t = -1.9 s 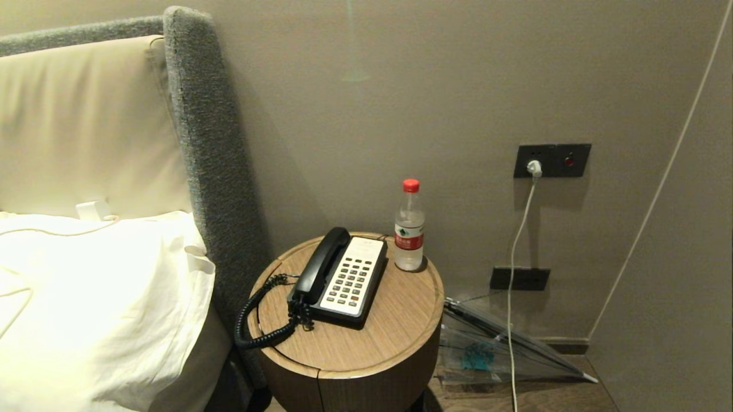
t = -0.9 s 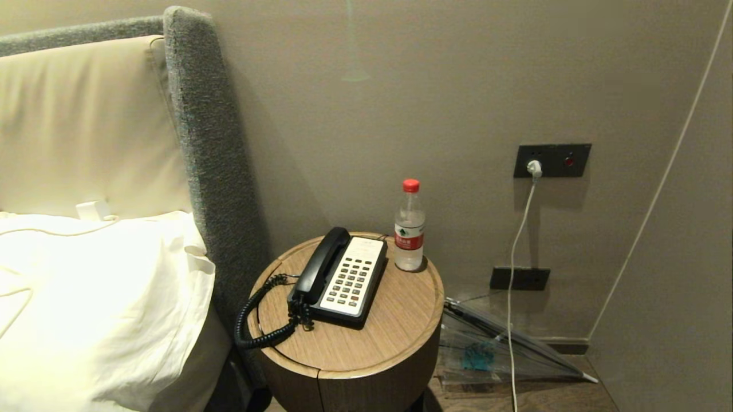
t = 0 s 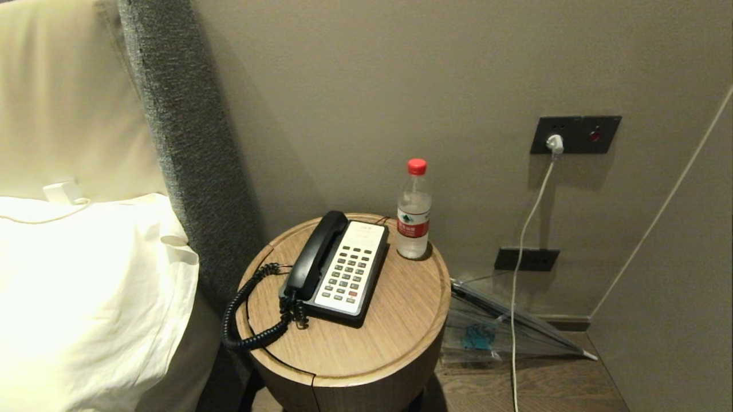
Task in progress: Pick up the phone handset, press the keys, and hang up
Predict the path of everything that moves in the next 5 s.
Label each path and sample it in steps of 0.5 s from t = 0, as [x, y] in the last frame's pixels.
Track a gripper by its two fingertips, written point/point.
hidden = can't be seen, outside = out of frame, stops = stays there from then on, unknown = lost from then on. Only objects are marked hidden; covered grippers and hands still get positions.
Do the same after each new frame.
black phone handset: [315, 256] [310, 249] [302, 244] [294, 240] stops
left gripper: outside outside outside outside outside outside outside outside outside [206, 254]/[198, 245] [251, 252]/[239, 240]

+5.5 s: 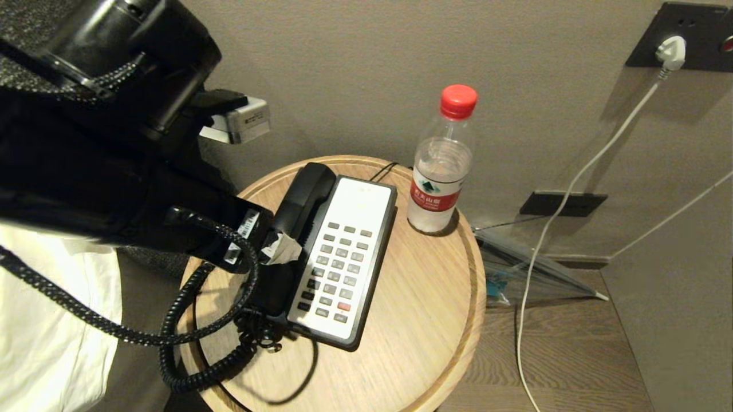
left gripper: [300, 251]/[284, 236] [309, 266]/[273, 246] [307, 275]/[261, 254] [296, 270]/[261, 254] [292, 264]/[259, 251] [293, 262]/[260, 248] [294, 259]/[261, 246] [297, 257]/[264, 245] [305, 256]/[269, 244] [330, 238]/[280, 222] [308, 239]/[274, 227]

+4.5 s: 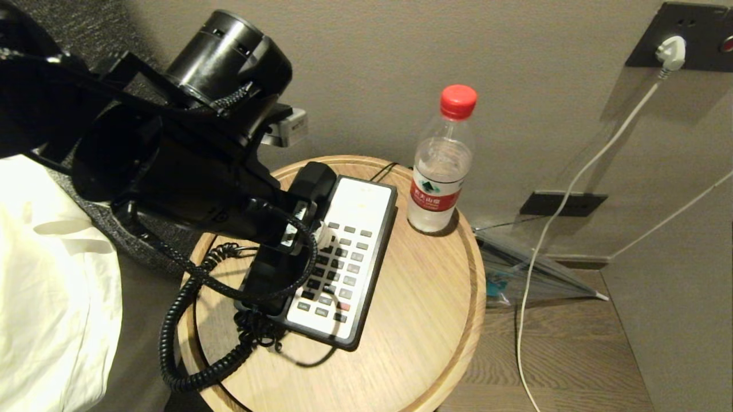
black phone handset: [289, 239] [289, 239] [271, 221] [252, 202] [233, 183] hidden hidden hidden hidden hidden hidden
left gripper: [331, 238]/[281, 222] [310, 239]/[274, 226] [291, 220]/[258, 207] [273, 198]/[241, 185] [255, 177]/[225, 164] outside outside outside outside outside outside

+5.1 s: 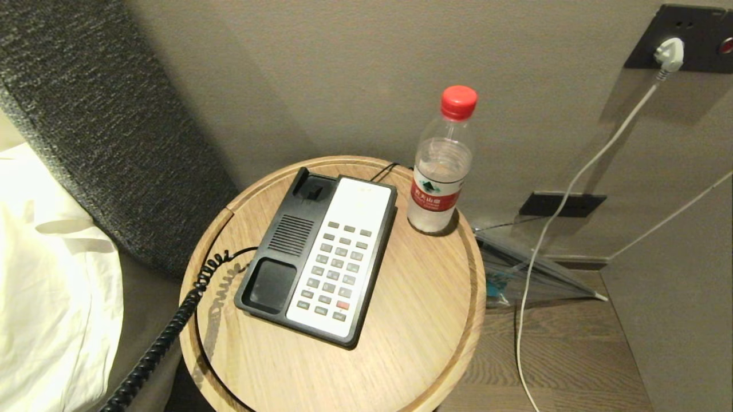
right gripper: outside outside [650, 242]/[645, 229] [508, 165]/[507, 156] [426, 181]/[427, 173] [413, 227]/[414, 220] [394, 249]/[395, 242] [372, 259]/[373, 252] [350, 269]/[350, 262] [350, 264]/[350, 257] [351, 255]/[351, 248]

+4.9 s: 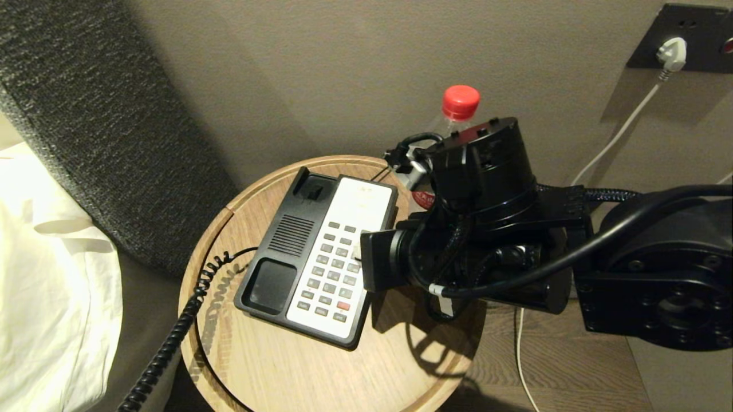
right gripper: [350, 256]/[350, 250] [353, 248]/[353, 241] [347, 258]/[347, 251] [345, 265]/[345, 258] [345, 268]/[345, 261] [347, 267]/[347, 260] [349, 267]/[349, 260] [348, 268]/[348, 261] [347, 271]/[347, 264] [344, 274]/[344, 267] [340, 277]/[340, 270]

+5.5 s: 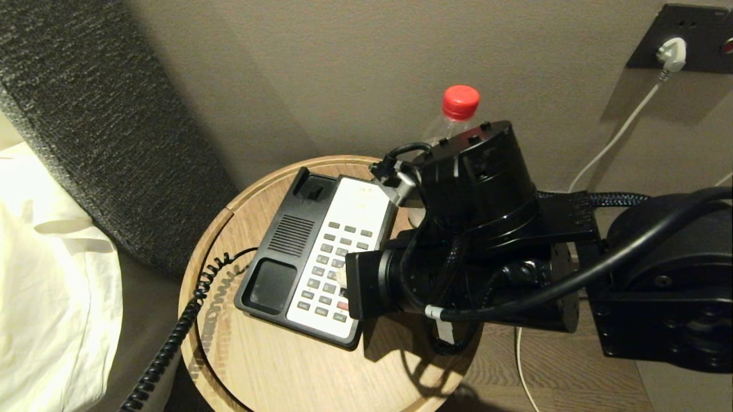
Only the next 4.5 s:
right gripper: [337, 279]/[337, 272] [338, 281]/[338, 274] [340, 282]/[340, 275] [343, 283]/[343, 276] [345, 287]/[345, 280] [345, 292]/[345, 286] [341, 307]/[341, 300] [338, 318]/[338, 311] stops

